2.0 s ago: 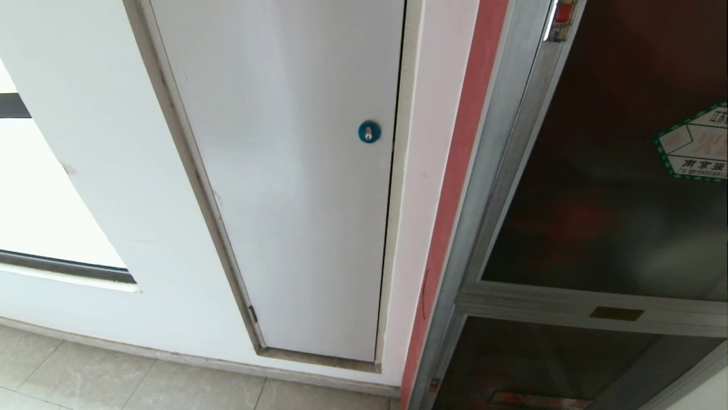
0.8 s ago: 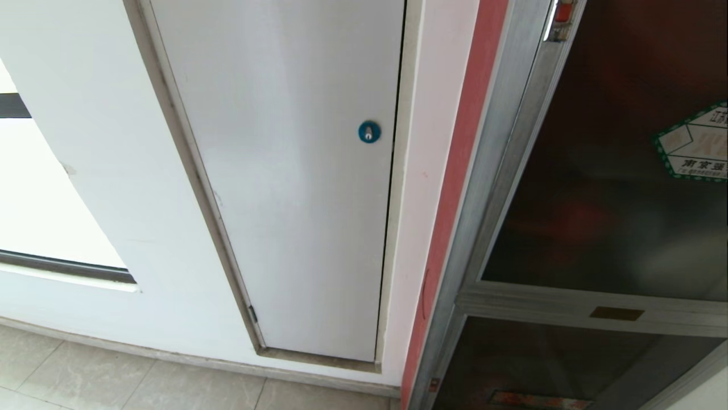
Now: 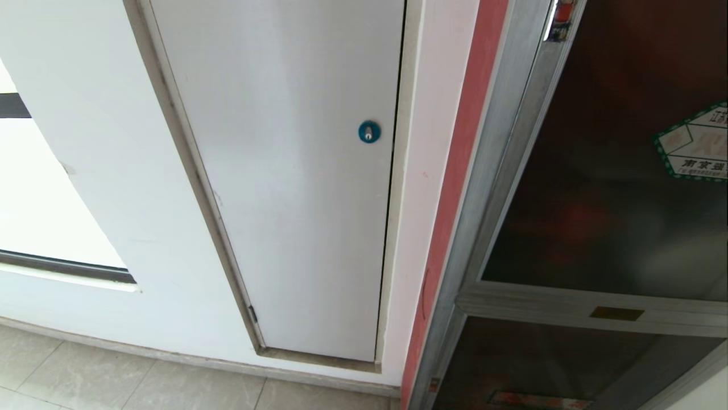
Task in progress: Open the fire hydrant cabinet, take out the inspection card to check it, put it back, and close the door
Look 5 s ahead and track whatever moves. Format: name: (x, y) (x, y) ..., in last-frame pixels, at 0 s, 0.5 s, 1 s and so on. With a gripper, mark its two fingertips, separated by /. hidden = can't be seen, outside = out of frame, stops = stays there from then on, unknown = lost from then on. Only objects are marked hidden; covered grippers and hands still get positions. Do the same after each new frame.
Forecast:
right gripper: outside (680, 77)/(681, 72) (606, 20)/(607, 14) (571, 4)/(572, 0) (565, 4)/(566, 1) (563, 7)/(564, 3) (559, 12)/(560, 7) (558, 11)/(559, 5) (565, 19)/(566, 13) (572, 27)/(574, 21) (578, 33)/(579, 27)

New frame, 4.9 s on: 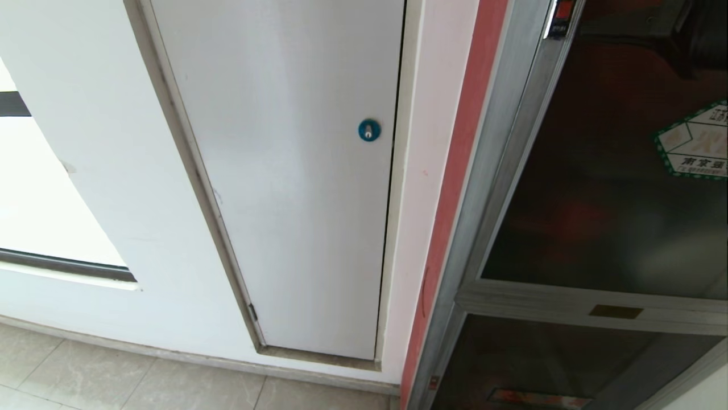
right gripper: (578, 33)/(579, 27) outside outside outside (641, 9)/(649, 7) (581, 29)/(588, 24) (560, 15)/(567, 13) (542, 0)/(549, 0) (523, 0)/(530, 0) (524, 0)/(531, 0) (529, 0)/(540, 0)

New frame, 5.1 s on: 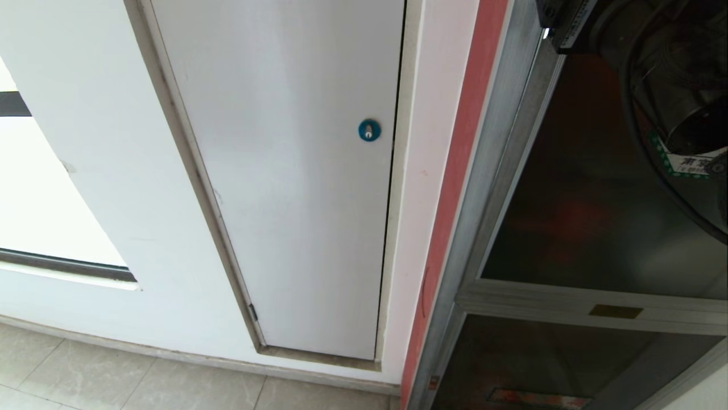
glass cabinet door with metal frame: (623, 150) (623, 150) (623, 150) (625, 150) (628, 153) (632, 155) (636, 158) stops
right gripper: (530, 0)/(541, 0) (539, 0)/(552, 0) (547, 0)/(557, 0) (557, 0)/(564, 0) (566, 0)/(573, 0) (576, 0)/(583, 0) (585, 0)/(592, 0) (594, 1)/(601, 0) (595, 8)/(602, 5) (596, 16)/(603, 10) (631, 22)/(638, 16)

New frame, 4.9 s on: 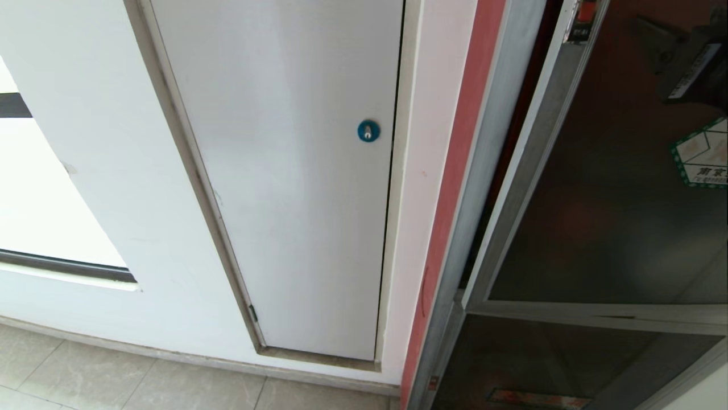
left gripper: outside outside outside outside outside outside outside outside (143, 277)/(146, 285) (351, 214)/(352, 221) (406, 220)/(405, 227)

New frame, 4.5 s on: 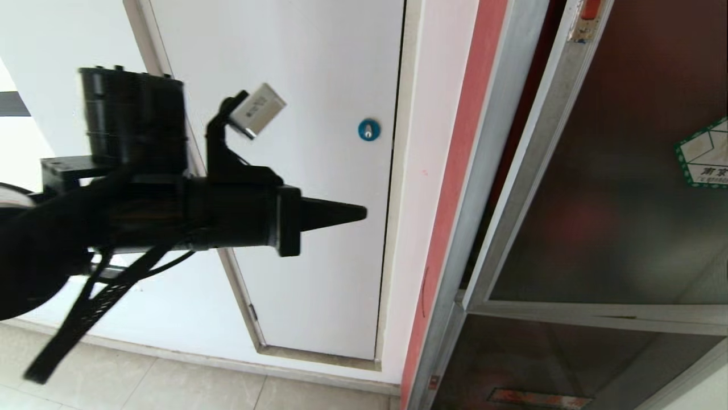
glass cabinet door with metal frame: (635, 161) (635, 161) (635, 161) (635, 161) (635, 161) (635, 161) (644, 178) (657, 205) (674, 279) (693, 364) (714, 399)
left gripper: (365, 210)/(365, 216) (409, 221)/(408, 228) (452, 232)/(451, 239) (479, 237)/(478, 244) (477, 237)/(476, 244) (484, 244)/(483, 251) (504, 263)/(502, 270) (529, 286)/(525, 294) (569, 330)/(565, 338) (612, 379)/(609, 388) (632, 402)/(627, 408)

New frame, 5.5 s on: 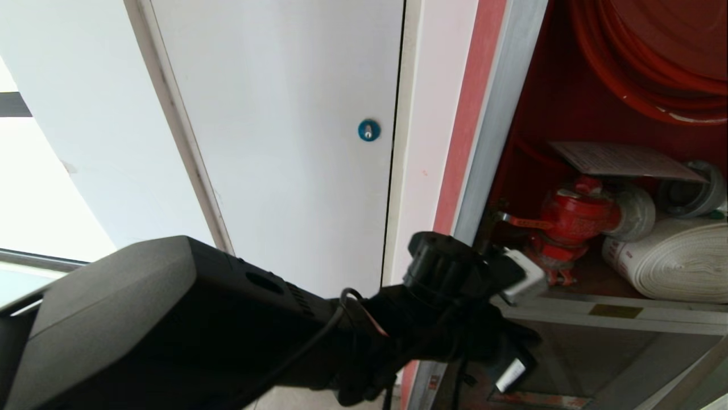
glass cabinet door with metal frame: hidden hidden hidden hidden hidden hidden hidden hidden (660, 325) (649, 269) (632, 177)
left gripper: (539, 335)/(537, 343) (366, 280)/(364, 287) (225, 253)/(225, 260) (76, 239)/(78, 247) outside outside outside outside outside outside outside

